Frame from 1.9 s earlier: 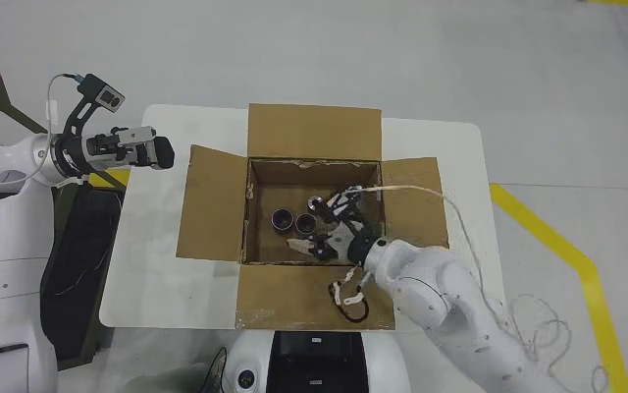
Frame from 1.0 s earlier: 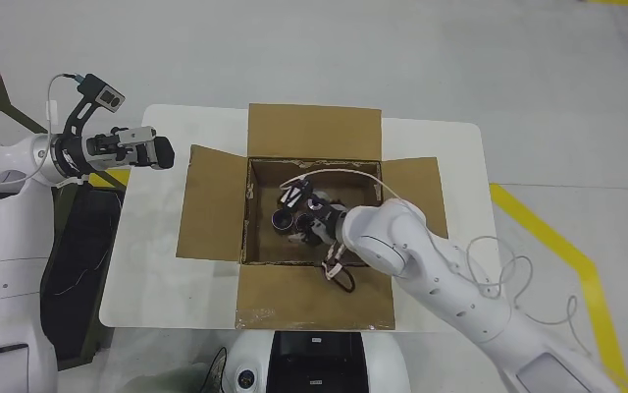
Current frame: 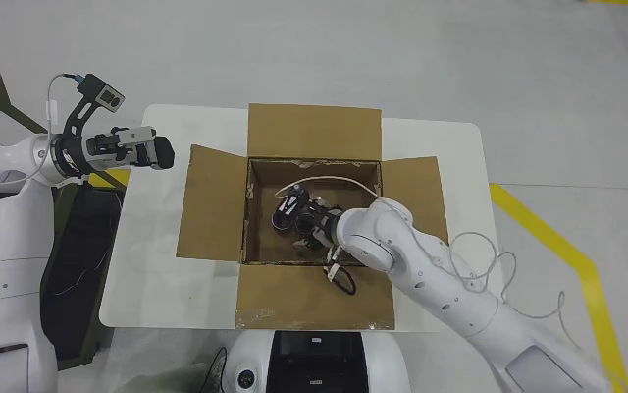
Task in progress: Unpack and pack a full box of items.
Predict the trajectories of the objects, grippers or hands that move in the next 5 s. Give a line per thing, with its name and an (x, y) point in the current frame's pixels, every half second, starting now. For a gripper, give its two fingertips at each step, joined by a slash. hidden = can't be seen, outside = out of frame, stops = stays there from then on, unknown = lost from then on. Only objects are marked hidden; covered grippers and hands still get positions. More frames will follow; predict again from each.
dark hollow metal cylinder: (306, 225) (306, 225) (306, 225) (306, 225) (306, 225) (306, 224) (305, 223) (305, 220) (309, 208) (334, 190) (384, 185)
robot's right gripper: (294, 246)/(326, 203) (294, 246)/(320, 199) (294, 249)/(313, 204) (295, 246)/(313, 207) (295, 246)/(314, 207) (295, 246)/(311, 212) (297, 234)/(306, 214) (299, 231)/(310, 208) (302, 215)/(316, 192) (327, 197)/(344, 174) (381, 193)/(403, 173)

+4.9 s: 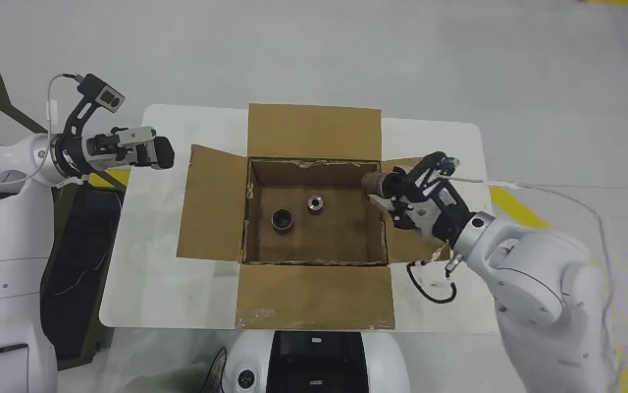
dark hollow metal cylinder: (381, 185) (396, 187) (405, 188) (422, 186) (456, 186) (483, 192) (484, 201) (480, 211) (476, 219) (473, 223) (471, 227)
robot's right gripper: (372, 192)/(393, 173) (393, 194)/(416, 174) (393, 194)/(416, 174) (403, 191)/(427, 173) (445, 187)/(471, 174) (475, 190)/(501, 184) (472, 200)/(495, 196) (472, 208)/(494, 206) (468, 216)/(488, 215) (464, 220)/(485, 220) (454, 222)/(497, 223)

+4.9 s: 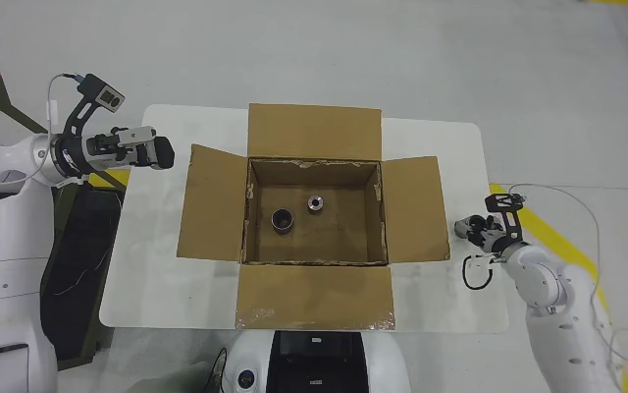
robot's right gripper: (456, 222)/(492, 223) (462, 208)/(516, 207) (468, 183)/(528, 175) (436, 177)/(497, 151) (372, 199)/(426, 155) (329, 231)/(373, 182) (321, 239)/(363, 188) (319, 240)/(360, 188) (299, 234)/(332, 182) (295, 234)/(324, 184) (299, 222)/(326, 180)

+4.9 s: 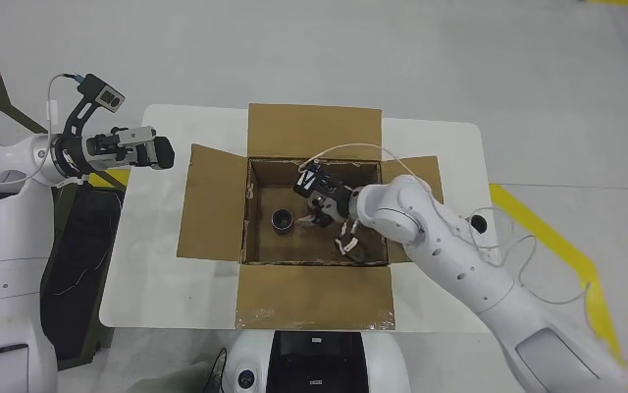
silver metal socket: (315, 204) (315, 204) (315, 204) (315, 204) (314, 203) (314, 202) (328, 202) (351, 202) (375, 201) (379, 202) (389, 200)
robot's right gripper: (298, 222)/(326, 179) (301, 220)/(325, 185) (303, 218)/(323, 190) (304, 216)/(320, 194) (307, 209)/(315, 198) (307, 208)/(315, 196) (308, 202)/(317, 190) (328, 197)/(339, 183) (366, 203)/(379, 191) (371, 205)/(383, 193) (379, 202)/(392, 191)

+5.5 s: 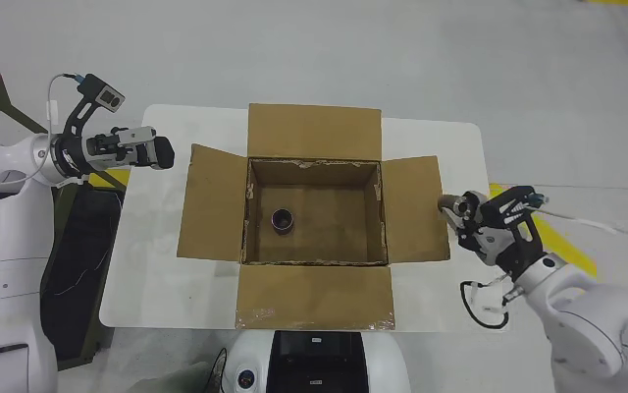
silver metal socket: (454, 205) (478, 227) (469, 252) (464, 263) (466, 262) (467, 254) stops
robot's right gripper: (446, 205)/(462, 197) (473, 228)/(488, 222) (461, 252)/(475, 246) (455, 264)/(468, 259) (460, 259)/(473, 256) (461, 250)/(474, 249) (460, 248)/(473, 247) (449, 250)/(488, 246) (460, 235)/(507, 229) (458, 201)/(511, 191) (424, 182)/(482, 157)

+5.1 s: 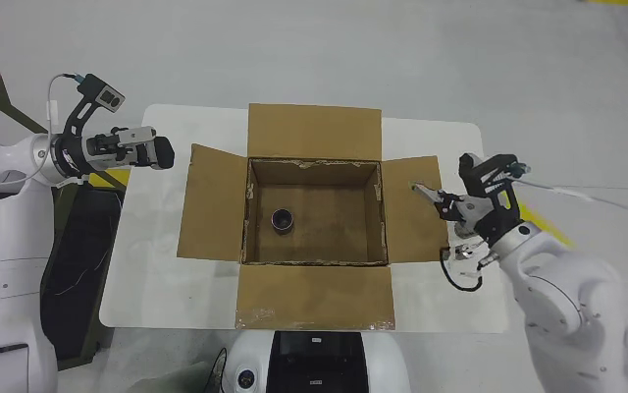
robot's right gripper: (414, 186)/(471, 157) (355, 210)/(401, 164) (313, 229)/(351, 176) (310, 232)/(346, 179) (306, 230)/(340, 175) (286, 235)/(309, 179) (286, 238)/(302, 182) (279, 242)/(292, 191) (275, 241)/(287, 196) (275, 225)/(280, 205) (279, 213)/(286, 192)

